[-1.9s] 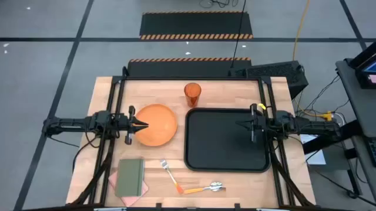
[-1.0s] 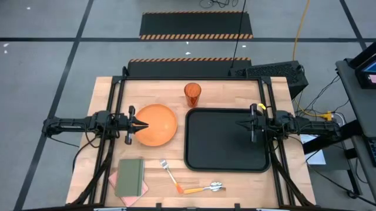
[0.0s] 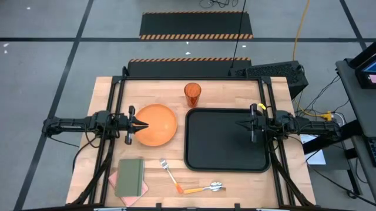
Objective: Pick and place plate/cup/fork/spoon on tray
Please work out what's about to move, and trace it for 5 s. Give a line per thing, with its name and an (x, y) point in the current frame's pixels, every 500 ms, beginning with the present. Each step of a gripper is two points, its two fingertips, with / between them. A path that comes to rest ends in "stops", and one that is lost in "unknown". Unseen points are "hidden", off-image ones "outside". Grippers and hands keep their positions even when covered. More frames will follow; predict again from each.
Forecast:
left gripper: (149, 124)/(149, 126) (149, 124)/(149, 126) (149, 124)/(149, 126) (149, 122)/(149, 124) (146, 118)/(146, 120) (143, 112)/(143, 114) (139, 107)/(139, 108) (157, 96)/(157, 97) (181, 84)/(181, 85) (191, 86)/(192, 90) (190, 91)/(191, 94)
right gripper: (236, 122)/(236, 123) (236, 122)/(236, 123) (236, 122)/(236, 123) (236, 122)/(236, 123) (236, 122)/(236, 123) (236, 122)/(236, 123) (236, 122)/(236, 123) (236, 120)/(236, 121) (237, 118)/(237, 119) (237, 104)/(237, 105) (223, 107)/(223, 108)

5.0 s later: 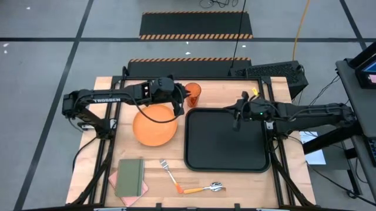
orange translucent cup: (192, 95) (192, 95) (192, 95) (192, 95) (192, 95) (194, 95) (196, 98) (195, 101) (196, 102) stops
left gripper: (190, 91)/(191, 94) (189, 91)/(189, 97) (189, 91)/(189, 100) (191, 92)/(189, 101) (191, 93)/(189, 100) (193, 95)/(191, 100) (194, 98)/(192, 103) (193, 101)/(191, 105) stops
right gripper: (223, 107)/(223, 108) (221, 111)/(221, 112) (220, 113)/(220, 114) (220, 113)/(220, 114) (220, 113)/(220, 114) (214, 111)/(214, 113) (201, 108)/(201, 110) (196, 101)/(195, 112) (196, 102)/(194, 113) (197, 104)/(195, 114) (198, 106)/(196, 112)

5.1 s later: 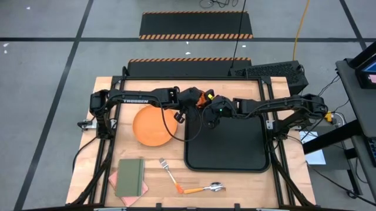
orange translucent cup: (199, 101) (202, 98) (205, 98) (220, 105) (234, 117) (247, 116) (253, 115) (258, 114) stops
left gripper: (196, 101)/(194, 106) (198, 95)/(193, 107) (188, 94)/(187, 109) (183, 96)/(183, 111) (182, 96)/(183, 111) (182, 97)/(183, 112) (184, 98)/(183, 114) (185, 100)/(183, 115) (186, 100)/(185, 115) (181, 109)/(181, 124) (175, 120)/(176, 135)
right gripper: (199, 106)/(197, 111) (200, 105)/(198, 110) (203, 105)/(201, 110) (218, 111)/(217, 116) (235, 119)/(234, 124) (244, 119)/(243, 124) (248, 118)/(247, 124) (253, 118)/(251, 124) (252, 116)/(249, 127) (243, 118)/(241, 128) (233, 121)/(232, 129)

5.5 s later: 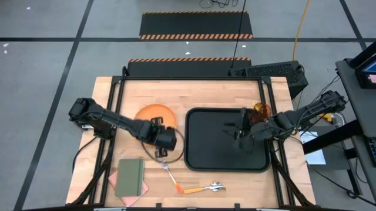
orange plate: (155, 125) (155, 125) (155, 125) (155, 125) (167, 115) (184, 115) (206, 122) (227, 128) (231, 138) stops
left gripper: (169, 131)/(171, 146) (163, 134)/(166, 148) (157, 138)/(162, 151) (156, 142)/(156, 146) (164, 135)/(163, 138) (177, 135)/(176, 138) (193, 140)/(192, 143) (209, 145)/(207, 147) (215, 151)/(213, 153) (215, 150)/(213, 154) (216, 147)/(212, 155)
right gripper: (223, 124)/(222, 131) (222, 126)/(221, 133) (221, 129)/(220, 136) (220, 130)/(220, 137) (222, 131)/(221, 138) (226, 131)/(225, 138) (232, 130)/(230, 137) (237, 129)/(235, 137) stops

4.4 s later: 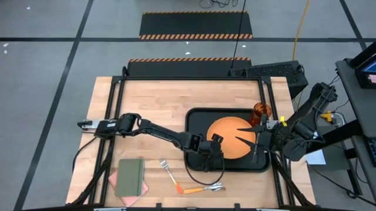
left gripper: (215, 151)/(213, 153) (217, 149)/(212, 156) (214, 141)/(211, 151) (210, 132)/(209, 143) (208, 132)/(209, 139) (208, 135)/(209, 139) (209, 137)/(209, 140) (204, 138)/(204, 141) (190, 155)/(190, 160) (184, 181)/(185, 189) (180, 185)/(184, 194)
right gripper: (237, 129)/(235, 137) (237, 129)/(235, 137) (237, 129)/(235, 137) (236, 130)/(235, 137) (236, 130)/(235, 137) (236, 130)/(235, 137) (236, 130)/(235, 137) (236, 131)/(235, 138) (234, 134)/(233, 141) (229, 141)/(228, 148) (223, 150)/(223, 154)

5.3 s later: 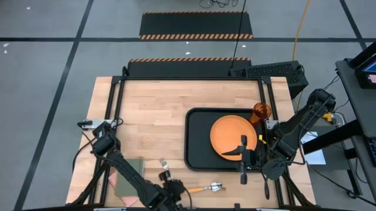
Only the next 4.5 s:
fork with orange handle: (172, 176) (172, 176) (172, 176) (172, 176) (172, 176) (172, 176) (172, 176) hidden hidden (173, 162)
left gripper: (171, 184)/(178, 191) (168, 184)/(176, 187) (166, 183)/(176, 183) (166, 181)/(177, 180) (166, 180)/(177, 177) (167, 180)/(177, 177) (168, 179)/(176, 176) (170, 176)/(173, 175) (171, 170)/(174, 170) (171, 164)/(174, 164)
right gripper: (222, 154)/(222, 155) (222, 154)/(222, 155) (221, 154)/(221, 155) (219, 153)/(219, 154) (219, 152)/(219, 154) (221, 157)/(221, 160) (222, 163)/(221, 174) (223, 162)/(222, 173) (224, 158)/(223, 168) (224, 154)/(224, 162)

